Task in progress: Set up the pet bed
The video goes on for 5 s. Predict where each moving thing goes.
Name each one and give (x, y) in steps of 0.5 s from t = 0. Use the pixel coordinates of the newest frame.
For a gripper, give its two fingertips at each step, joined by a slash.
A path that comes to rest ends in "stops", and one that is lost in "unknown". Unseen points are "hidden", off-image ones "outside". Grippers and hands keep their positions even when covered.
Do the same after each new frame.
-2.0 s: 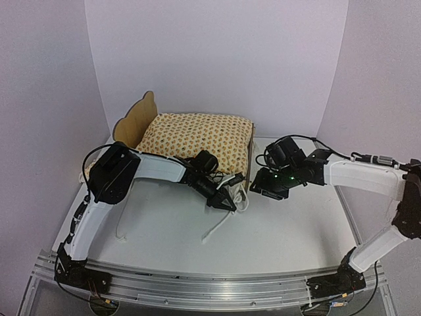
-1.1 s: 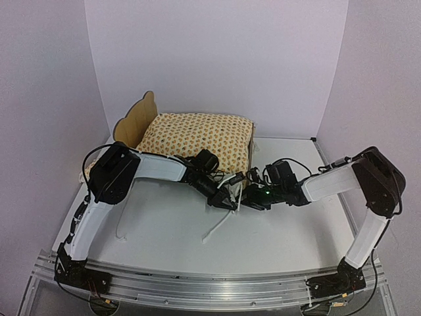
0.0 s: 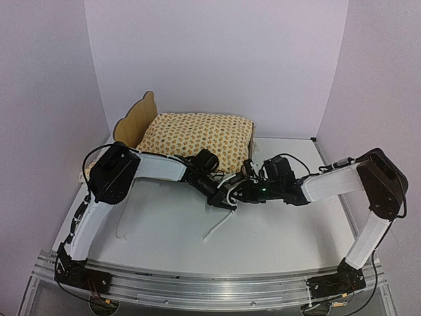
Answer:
robot's left gripper: (234, 208)/(234, 208) (234, 207)/(235, 209) (215, 205)/(220, 216) (214, 215)/(219, 229) (212, 224)/(213, 231) (203, 216)/(203, 216) (192, 224)/(192, 224) (193, 224)/(193, 224) (215, 229)/(214, 234) (193, 195)/(190, 210) (139, 136)/(144, 155)
robot's right gripper: (230, 194)/(235, 195) (235, 197)/(235, 197) (245, 192)/(245, 192) (245, 187)/(245, 187) (245, 183)/(245, 183) (250, 144)/(250, 144) (279, 105)/(279, 105) (279, 101)/(279, 101) (255, 195)/(255, 195) (267, 248)/(269, 249) (238, 187)/(260, 190)

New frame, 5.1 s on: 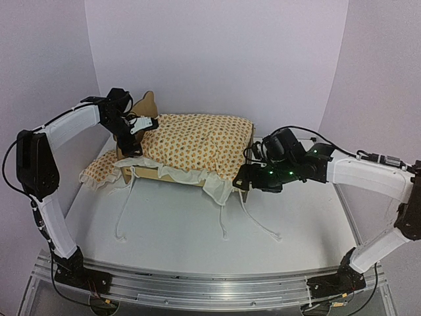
wooden pet bed frame: (180, 149) (180, 149) (180, 149) (180, 149) (180, 149) (180, 149) (180, 149) (182, 156) (184, 173) (184, 179) (184, 179)
duck-print mattress with white ruffles and ties: (195, 148) (195, 148) (195, 149) (193, 154) (189, 159) (189, 159) (189, 159) (193, 165) (188, 186) (186, 193) (187, 193)
robot's left gripper: (137, 136)/(142, 155) (137, 153)/(139, 169) (138, 162)/(138, 162) (131, 166)/(131, 166) (130, 168)/(132, 183) (128, 99)/(141, 115) (123, 107)/(140, 120) (127, 114)/(135, 121) (140, 119)/(142, 121) (158, 103)/(166, 113) (121, 94)/(129, 110)
robot's right gripper: (233, 184)/(255, 186) (219, 198)/(233, 199) (223, 190)/(223, 190) (243, 182)/(243, 182) (235, 189)/(247, 192) (253, 129)/(269, 135) (250, 152)/(255, 153) (255, 161)/(257, 161) (247, 204)/(250, 205) (246, 183)/(272, 186) (245, 155)/(261, 155)

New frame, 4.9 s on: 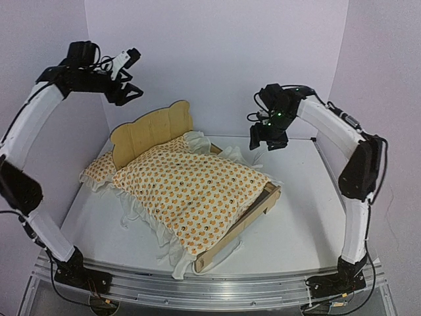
wooden pet bed frame: (184, 179) (184, 180) (191, 182) (204, 185) (203, 178) (203, 178) (205, 177) (215, 172) (221, 166) stops
duck-print mattress with white ruffles and ties: (186, 193) (188, 193) (195, 196) (201, 195) (196, 186) (196, 186) (197, 185) (202, 179) (208, 168) (208, 162) (207, 162)
robot's left gripper: (133, 81)/(143, 95) (114, 205)/(118, 216) (130, 191)/(137, 199) (155, 165)/(162, 172) (167, 140)/(176, 149) (138, 120)/(149, 132) (126, 182)/(127, 198) (133, 188)/(138, 200) (147, 145)/(156, 154) (146, 131)/(155, 141) (156, 164)/(158, 184)
robot's right gripper: (250, 148)/(268, 149) (231, 168)/(244, 170) (240, 185)/(249, 186) (248, 212)/(259, 212) (227, 208)/(243, 210) (265, 131)/(288, 135) (260, 125)/(276, 122) (272, 131)/(275, 130) (294, 152)/(298, 152) (281, 145)/(296, 149) (247, 131)/(270, 131)

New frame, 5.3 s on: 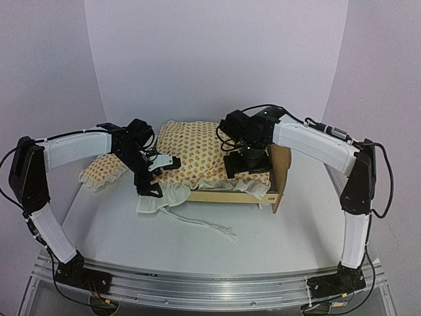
robot's left gripper: (159, 175)/(161, 196) (159, 186)/(159, 187) (156, 158)/(156, 158) (152, 152)/(152, 152) (157, 139)/(162, 158) (241, 154)/(245, 177) (246, 151)/(248, 157) (241, 151)/(241, 151) (236, 146)/(236, 146) stops
robot's right gripper: (232, 176)/(258, 172) (247, 190)/(266, 189) (260, 168)/(261, 168) (266, 146)/(267, 146) (252, 159)/(253, 159) (251, 155)/(252, 155) (248, 154)/(249, 154) (255, 146)/(265, 150) (246, 183)/(254, 181) (246, 188)/(254, 186) (250, 185)/(250, 185)

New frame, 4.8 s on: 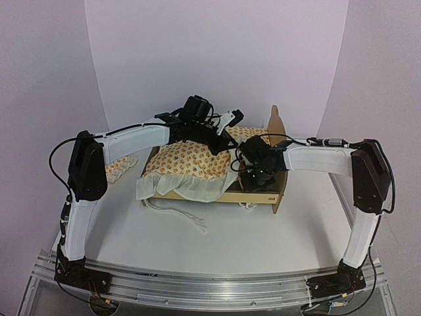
duck-print mattress with white ruffles and ties: (202, 163) (203, 163) (203, 163) (204, 163) (206, 163) (207, 163) (208, 163) (209, 162) (211, 162) (212, 160) (212, 158)
robot's left gripper: (236, 146)/(236, 146) (236, 146)/(236, 146) (236, 146)/(236, 146) (236, 156)/(236, 156) (236, 160)/(236, 160) (237, 173)/(238, 189) (215, 183)/(211, 205) (219, 193)/(217, 206) (219, 201)/(219, 203) (227, 194)/(227, 195) (228, 192)/(229, 193)
robot's right gripper: (248, 187)/(250, 187) (254, 164)/(254, 164) (258, 164)/(259, 164) (265, 219)/(276, 219) (242, 218)/(255, 213) (237, 217)/(251, 212) (249, 213)/(264, 210) (249, 217)/(265, 214) (249, 219)/(264, 216) (240, 211)/(253, 206) (248, 198)/(262, 196)

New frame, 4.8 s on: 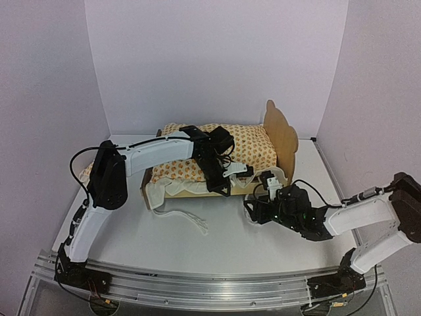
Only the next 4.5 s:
wooden pet bed frame: (223, 159) (223, 158) (221, 157) (216, 155) (210, 154) stops
duck-print mattress with white ruffles and ties: (212, 159) (212, 158) (211, 158) (207, 156) (202, 154) stops
robot's left gripper: (228, 192)/(228, 194) (229, 192)/(229, 193) (228, 190)/(228, 192) (224, 189)/(224, 190) (210, 187)/(210, 188) (219, 153)/(217, 172) (232, 207)/(218, 226) (246, 232)/(234, 248) (246, 229)/(241, 237) (240, 228)/(240, 228)
robot's right gripper: (245, 202)/(259, 198) (245, 200)/(259, 198) (242, 190)/(249, 189) (244, 203)/(244, 203) (248, 226)/(248, 225) (240, 229)/(240, 229) (255, 227)/(255, 227) (262, 231)/(270, 232) (264, 222)/(272, 223) (260, 210)/(267, 211)

